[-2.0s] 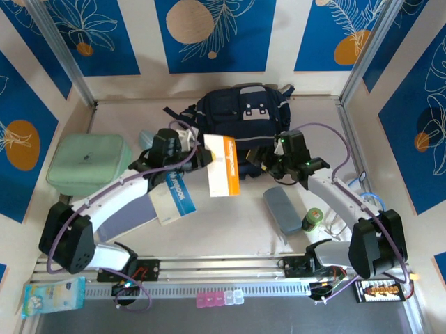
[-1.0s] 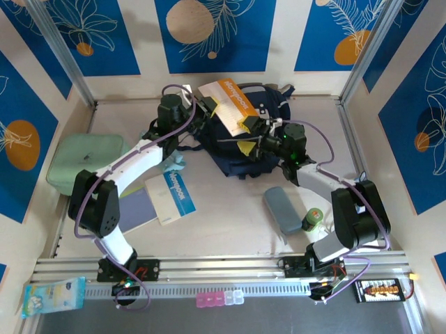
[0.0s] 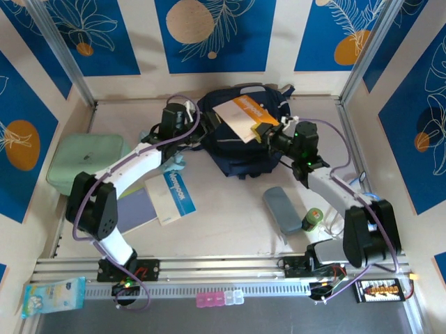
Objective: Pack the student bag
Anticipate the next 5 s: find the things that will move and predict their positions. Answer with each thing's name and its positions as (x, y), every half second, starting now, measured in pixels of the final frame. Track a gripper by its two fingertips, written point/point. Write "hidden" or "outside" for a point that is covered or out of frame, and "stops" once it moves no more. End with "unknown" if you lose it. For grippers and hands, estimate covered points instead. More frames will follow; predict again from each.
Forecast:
orange and white notebook: (246, 118) (280, 132) (293, 145) (299, 149) (303, 150) (304, 152) (308, 152) (317, 151) (291, 146) (271, 141) (256, 136)
navy blue backpack: (240, 130) (240, 130) (241, 132) (242, 137) (243, 141) (243, 140) (244, 139) (242, 138) (241, 136) stops
robot's left gripper: (208, 129)/(218, 121) (226, 132)/(244, 141) (230, 149)/(245, 157) (240, 164)/(254, 174) (247, 155)/(256, 168) (248, 159)/(252, 165) (252, 149)/(252, 149) (246, 131)/(246, 131) (243, 125)/(243, 125) (246, 112)/(246, 112) (243, 107)/(243, 107)
robot's right gripper: (253, 127)/(253, 128) (286, 142)/(286, 142) (295, 152)/(295, 153) (302, 155)/(302, 155) (305, 157)/(305, 157) (304, 159)/(304, 160) (311, 158)/(311, 158) (316, 162)/(316, 163) (304, 157)/(304, 157) (264, 144)/(264, 145) (246, 132)/(246, 132)

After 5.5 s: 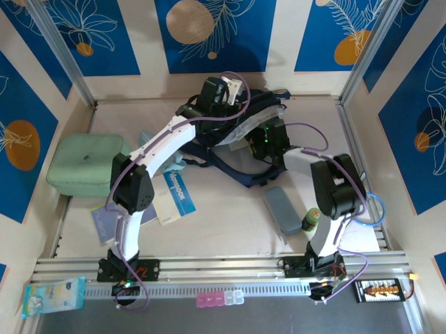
blue and white notebook: (170, 198) (170, 198) (170, 198) (171, 197) (176, 196) (191, 200) (194, 200) stops
robot's left gripper: (242, 109)/(242, 109) (241, 125)/(242, 126) (211, 148)/(228, 152) (170, 187)/(194, 186) (176, 194)/(199, 194) (195, 198)/(216, 200) (170, 195)/(189, 189) (171, 204)/(185, 198) (172, 204)/(183, 200) (175, 204)/(183, 200) (178, 204)/(186, 200)
robot's right gripper: (244, 134)/(250, 146) (280, 152)/(288, 166) (263, 151)/(280, 161) (233, 153)/(252, 160) (228, 156)/(247, 162) (230, 154)/(247, 161) (212, 168)/(223, 169) (208, 191)/(213, 190) (209, 194)/(214, 194) stops

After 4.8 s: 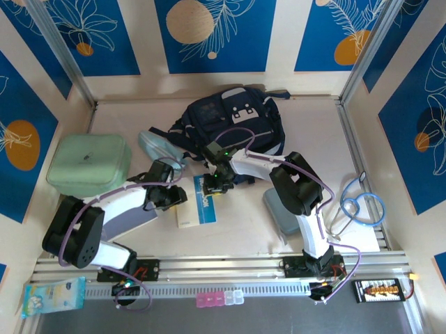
blue and white notebook: (194, 200) (200, 200) (199, 200) (199, 199) (199, 194) (201, 164) (210, 115) (211, 106) (212, 101) (225, 112) (268, 109)
robot's left gripper: (176, 204)/(184, 200) (184, 197)/(191, 194) (184, 199)/(189, 196) (183, 205)/(186, 202) (186, 195)/(186, 195) (193, 167)/(193, 167) (203, 119)/(203, 119) (201, 105)/(201, 105) (203, 109)/(203, 109) (202, 126)/(206, 119) (218, 132)/(238, 135)
robot's right gripper: (209, 194)/(215, 194) (211, 193)/(217, 193) (212, 193)/(217, 192) (213, 193)/(217, 192) (217, 189)/(225, 188) (232, 154)/(249, 158) (231, 135)/(239, 148) (224, 118)/(225, 135) (225, 112)/(224, 120) (235, 120)/(235, 120) (280, 120)/(281, 121)

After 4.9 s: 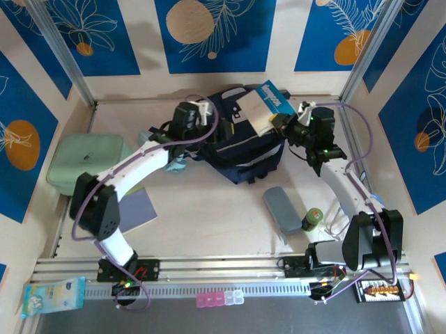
blue and white notebook: (266, 108) (277, 113) (289, 118) (295, 124) (276, 129) (257, 135) (240, 131) (235, 130) (234, 131) hidden hidden
robot's left gripper: (213, 131)/(230, 129) (230, 142)/(245, 154) (237, 146)/(247, 155) (243, 147)/(243, 147) (234, 120)/(234, 120) (234, 115)/(234, 115) (235, 113)/(235, 113) (235, 113)/(235, 113) (235, 112)/(235, 112) (231, 114)/(241, 114) (186, 147)/(209, 145)
robot's right gripper: (271, 119)/(271, 119) (296, 127)/(296, 128) (296, 131)/(297, 132) (305, 132)/(305, 133) (316, 140)/(316, 140) (265, 143)/(265, 144) (245, 134)/(245, 135) (235, 132)/(240, 141) (250, 133)/(255, 144) (293, 130)/(299, 143) (268, 121)/(282, 132)

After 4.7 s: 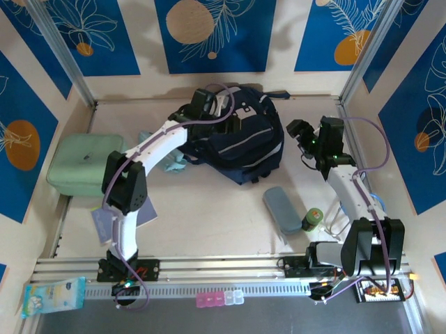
purple notebook with green spine: (123, 214) (123, 214) (141, 207) (159, 199) (174, 193) (174, 193) (178, 198) (196, 201) (203, 202) stops
robot's left gripper: (224, 125)/(238, 125) (155, 164)/(179, 157) (135, 210)/(158, 198) (153, 212)/(173, 198) (191, 191)/(209, 176) (162, 193)/(183, 182) (168, 206)/(189, 197) (197, 215)/(217, 205) (178, 197)/(196, 186) (180, 204)/(192, 197) (183, 207)/(192, 201)
robot's right gripper: (290, 127)/(300, 140) (251, 128)/(267, 138) (238, 133)/(253, 141) (237, 133)/(252, 141) (237, 134)/(251, 142) (235, 135)/(249, 143) (233, 136)/(247, 144) (232, 151)/(246, 158) (217, 171)/(226, 171) (216, 188)/(222, 188) (216, 191)/(222, 190)

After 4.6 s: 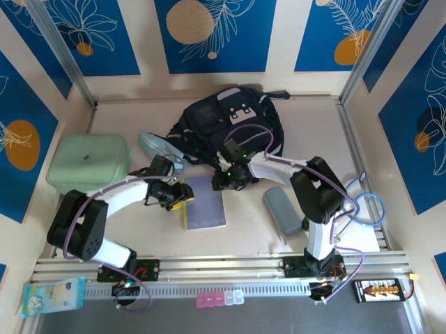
purple notebook with green spine: (203, 202) (205, 202) (207, 201) (209, 198) (207, 191) (205, 170) (210, 136) (215, 112) (218, 109) (220, 113) (248, 117)
robot's left gripper: (181, 205)/(192, 199) (183, 207)/(192, 201) (187, 205)/(195, 199) (196, 195)/(201, 190) (194, 194)/(194, 194) (193, 170)/(193, 170) (200, 135)/(200, 134) (207, 116)/(207, 116) (209, 113)/(209, 113) (209, 115)/(209, 114) (200, 134)/(213, 125)
robot's right gripper: (216, 188)/(222, 188) (217, 191)/(222, 190) (218, 189)/(224, 188) (219, 188)/(224, 187) (219, 188)/(225, 187) (230, 148)/(243, 150) (248, 139)/(257, 152) (238, 127)/(241, 142) (229, 121)/(229, 135) (234, 122)/(234, 123) (253, 121)/(253, 122)

